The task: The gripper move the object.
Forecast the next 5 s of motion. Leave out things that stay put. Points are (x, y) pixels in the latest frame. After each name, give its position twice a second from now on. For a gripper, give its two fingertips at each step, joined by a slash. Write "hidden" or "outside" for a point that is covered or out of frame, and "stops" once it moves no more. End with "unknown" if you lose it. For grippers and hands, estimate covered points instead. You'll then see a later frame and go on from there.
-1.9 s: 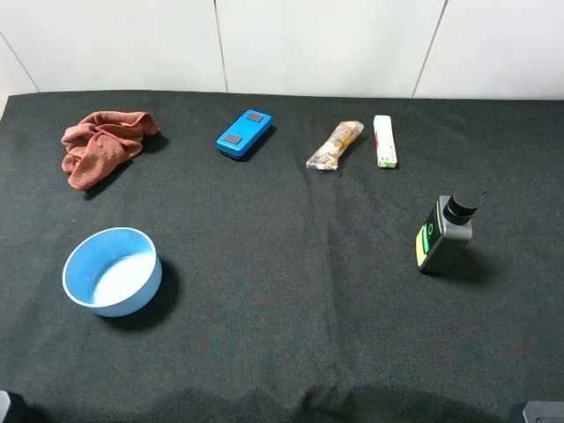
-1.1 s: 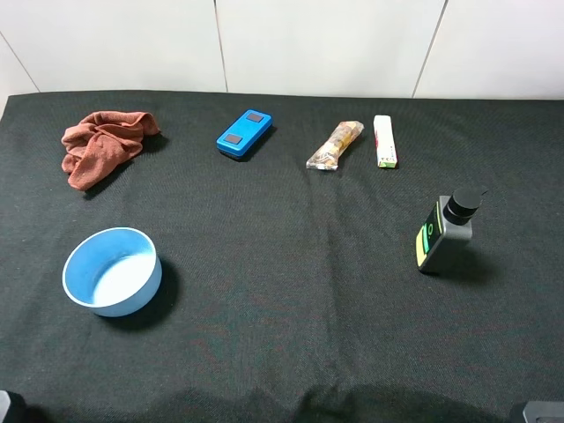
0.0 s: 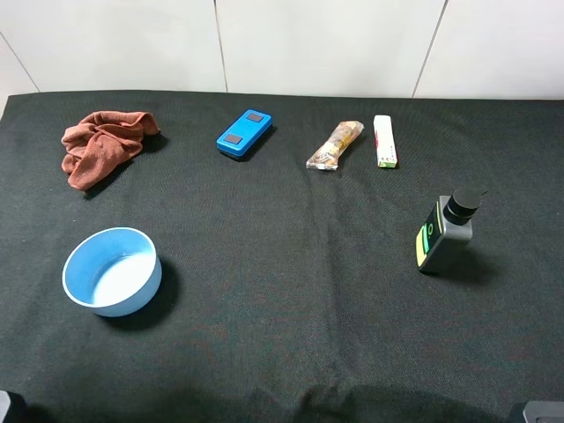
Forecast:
black robot gripper: outside outside (11, 86)/(0, 81) (48, 89)/(0, 83) (77, 94)/(6, 86) (100, 118)/(40, 105) (113, 136)/(58, 121) (116, 147)/(69, 132) (120, 158)/(80, 143) (112, 164)/(99, 155) (108, 160)/(98, 152)

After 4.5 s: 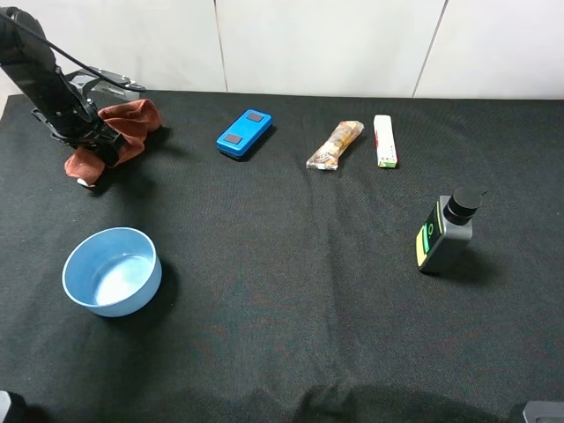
rust-orange cloth: (111, 140) (111, 137) (110, 134) (108, 131) (101, 123) (105, 118) (125, 122) (149, 130) (180, 143) (217, 162) (244, 185)
black robot gripper: (112, 164)/(99, 155) (109, 160)/(98, 152) (105, 156)/(96, 148) (98, 149)/(90, 142) (90, 139)/(82, 133) (94, 133)/(87, 127) (115, 136)/(107, 130) (140, 144)/(132, 137) (170, 158)/(162, 151) (204, 180)/(196, 172) (230, 206)/(221, 198)

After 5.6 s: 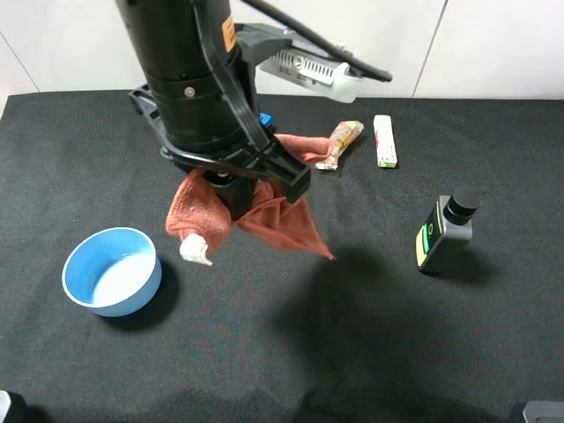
rust-orange cloth: (251, 196) (230, 223) (209, 250) (212, 259) (223, 263) (233, 266) (233, 269) (230, 273) stops
black robot gripper: (238, 219)/(229, 211) (218, 242)/(209, 233) (198, 265)/(190, 256) (204, 272)/(195, 264) (218, 274)/(209, 266) (231, 277)/(220, 268) (238, 282)/(213, 266) (251, 295)/(192, 258) (253, 299)/(183, 257) (249, 289)/(176, 238) (248, 264)/(170, 211)

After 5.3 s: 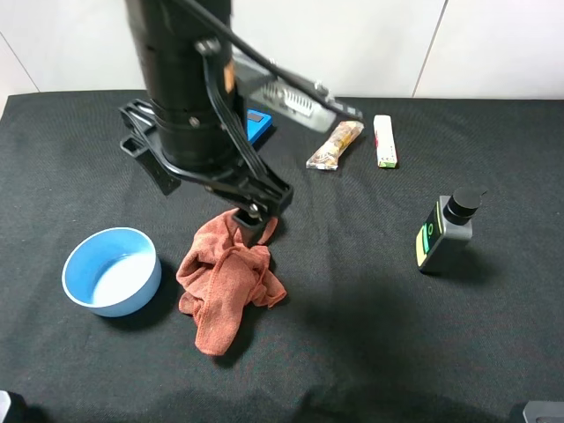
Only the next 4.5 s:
black robot gripper: (248, 246)/(167, 194) (228, 207)/(137, 153) (170, 197)/(61, 142) (72, 216)/(7, 173) outside outside outside outside outside outside

